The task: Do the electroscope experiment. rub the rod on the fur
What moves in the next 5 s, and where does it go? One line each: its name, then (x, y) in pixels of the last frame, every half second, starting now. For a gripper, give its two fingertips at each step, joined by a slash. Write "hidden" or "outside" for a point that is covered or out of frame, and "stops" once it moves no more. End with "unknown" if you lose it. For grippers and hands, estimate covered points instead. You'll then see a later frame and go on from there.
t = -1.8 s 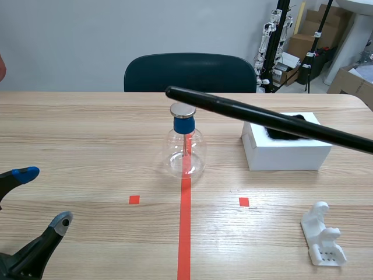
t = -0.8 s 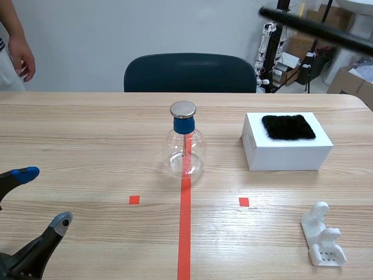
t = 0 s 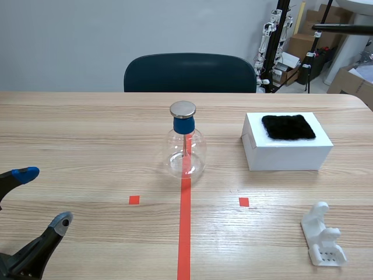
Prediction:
black rod: (346, 29) (339, 76) (336, 88) (338, 101) (340, 112) (338, 113) (334, 111) (330, 108) (331, 111) (330, 111) (325, 108)

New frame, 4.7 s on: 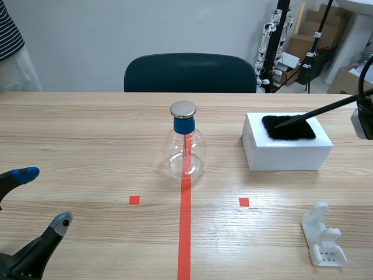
black rod: (326, 108) (325, 108) (331, 110) (331, 109) (326, 107) (333, 112) (334, 111) (329, 95) (325, 72) (326, 75) (297, 142)

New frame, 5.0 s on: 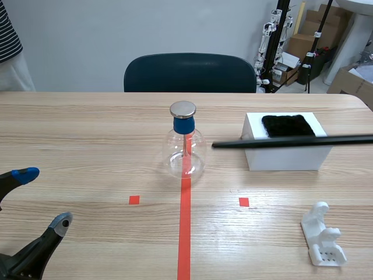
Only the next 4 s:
black rod: (297, 142) (295, 206) (256, 254) (256, 248) (255, 243) stops
robot's right gripper: outside outside (354, 225)/(357, 220) (341, 229)/(345, 223) (352, 221)/(356, 215) stops

